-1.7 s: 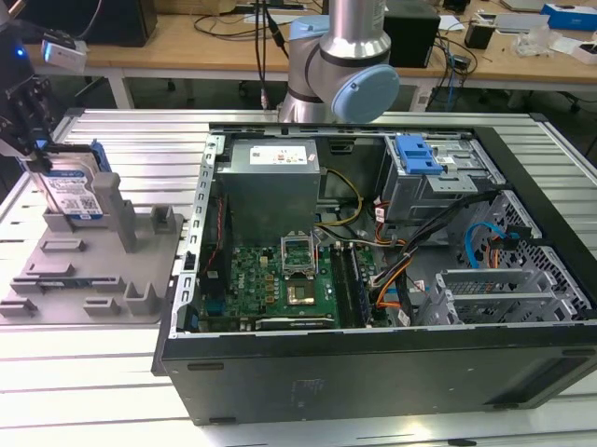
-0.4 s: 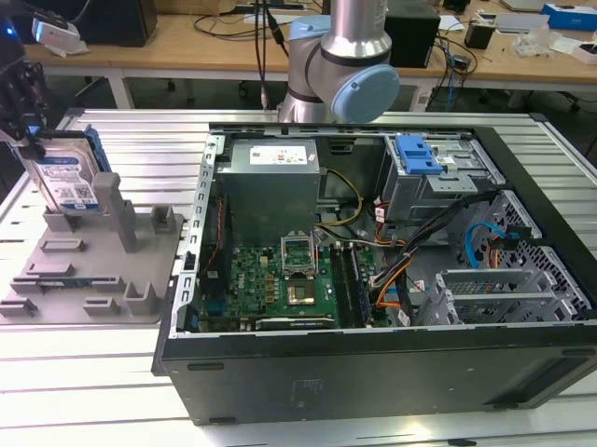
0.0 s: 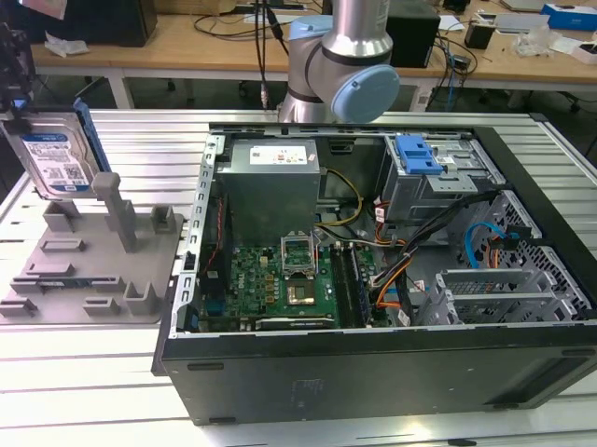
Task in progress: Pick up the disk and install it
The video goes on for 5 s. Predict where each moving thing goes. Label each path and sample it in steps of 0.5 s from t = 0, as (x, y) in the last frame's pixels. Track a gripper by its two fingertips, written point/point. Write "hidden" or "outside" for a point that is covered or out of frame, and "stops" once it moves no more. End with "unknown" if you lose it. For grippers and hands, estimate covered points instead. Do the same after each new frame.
hard disk in blue caddy: (58, 154) (53, 143) (48, 132) (43, 120) (38, 109) (34, 98) (29, 86) (24, 76) (20, 69) stops
gripper: (35, 129)/(25, 140) (25, 111)/(15, 122) (19, 99)/(8, 110) (13, 87)/(1, 98) (7, 77)/outside outside outside outside outside stops

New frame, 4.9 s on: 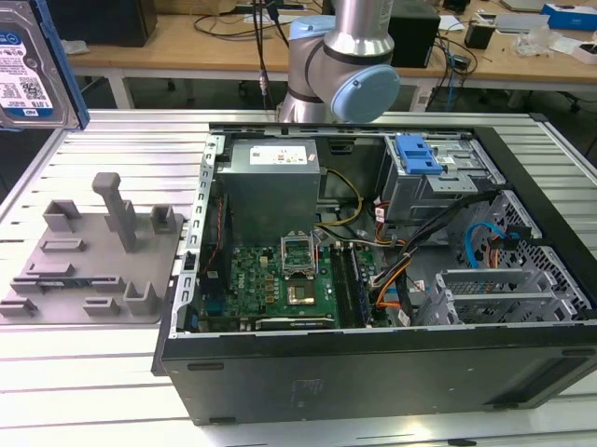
hard disk in blue caddy: (20, 67) (23, 68) (27, 68) (31, 69) (38, 70) (51, 73) (63, 77) (75, 80) (91, 84) (114, 88) (138, 92)
gripper: outside outside outside outside outside (9, 30)/outside (21, 32)/(8, 42) (36, 34)/(23, 44) (55, 40)/(44, 50) (74, 45)/(63, 56) (102, 49)/(92, 60)

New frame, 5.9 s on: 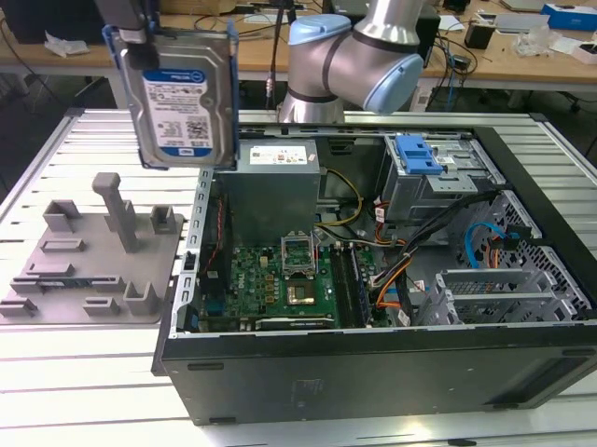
hard disk in blue caddy: (179, 100) (205, 105) (230, 111) (256, 116) (282, 122) (312, 129) (344, 137) (377, 145) (405, 151) (416, 154) (416, 154)
gripper: (154, 55)/(148, 67) (183, 59)/(177, 71) (215, 64)/(211, 77) (238, 69)/(236, 81) (259, 74)/(258, 87) (281, 80)/(282, 93) (313, 86)/(316, 100) (354, 95)/(359, 109) (386, 102)/(394, 116) (391, 103)/(399, 118) (391, 103)/(399, 118)

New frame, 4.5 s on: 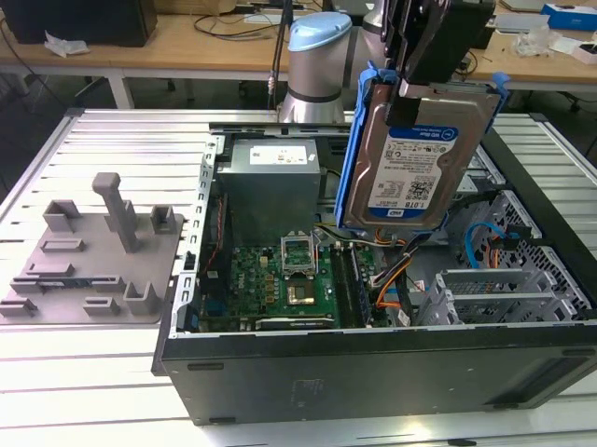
hard disk in blue caddy: (416, 154) (416, 154) (416, 154) (416, 154) (416, 154) (417, 153) (419, 154) (423, 158) (429, 163) (435, 168) (447, 174)
gripper: (391, 103)/(399, 118) (391, 103)/(399, 118) (391, 103)/(399, 118) (392, 103)/(400, 118) (392, 103)/(400, 118) (391, 102)/(399, 117) (394, 105)/(402, 121) (398, 108)/(406, 125) (402, 112)/(411, 130) (408, 116)/(417, 135) (423, 122)/(433, 142)

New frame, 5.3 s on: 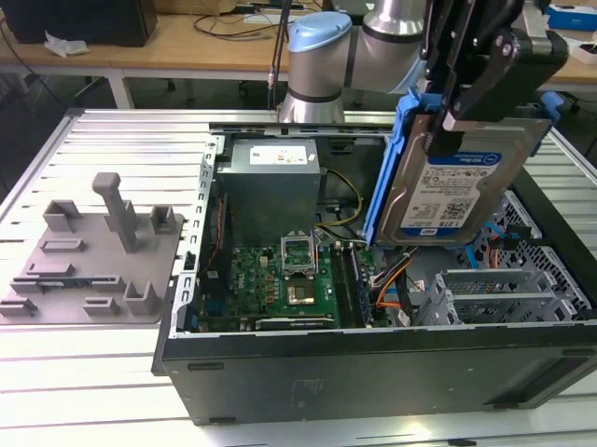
hard disk in blue caddy: (454, 178) (469, 183) (486, 187) (504, 191) (516, 193) (528, 195) (541, 197) (554, 197) stops
gripper: (430, 124)/(440, 144) (444, 129)/(456, 150) (458, 133)/(470, 154) (481, 138)/(496, 160) (498, 141)/(513, 164) (510, 143)/(526, 166) (524, 144)/(540, 166) (536, 144)/(553, 167) (542, 145)/(560, 167) stops

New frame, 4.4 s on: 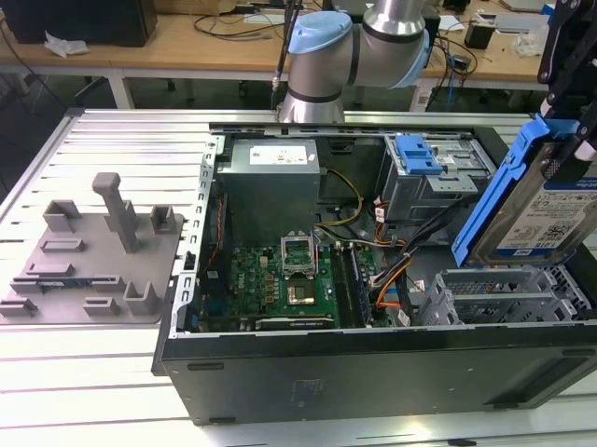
hard disk in blue caddy: (560, 198) (558, 198) (557, 197) (556, 198) (556, 200) (555, 203) (554, 206) (553, 210) (552, 212) (550, 215) (549, 217)
gripper: (542, 145)/(560, 168) (542, 145)/(559, 168) (540, 144)/(558, 166) (539, 146)/(556, 168) (537, 148)/(555, 170) (537, 151)/(554, 173) (537, 155)/(554, 177) (537, 158)/(554, 181) (535, 162)/(552, 185) (534, 165)/(550, 188) (532, 167)/(549, 190)

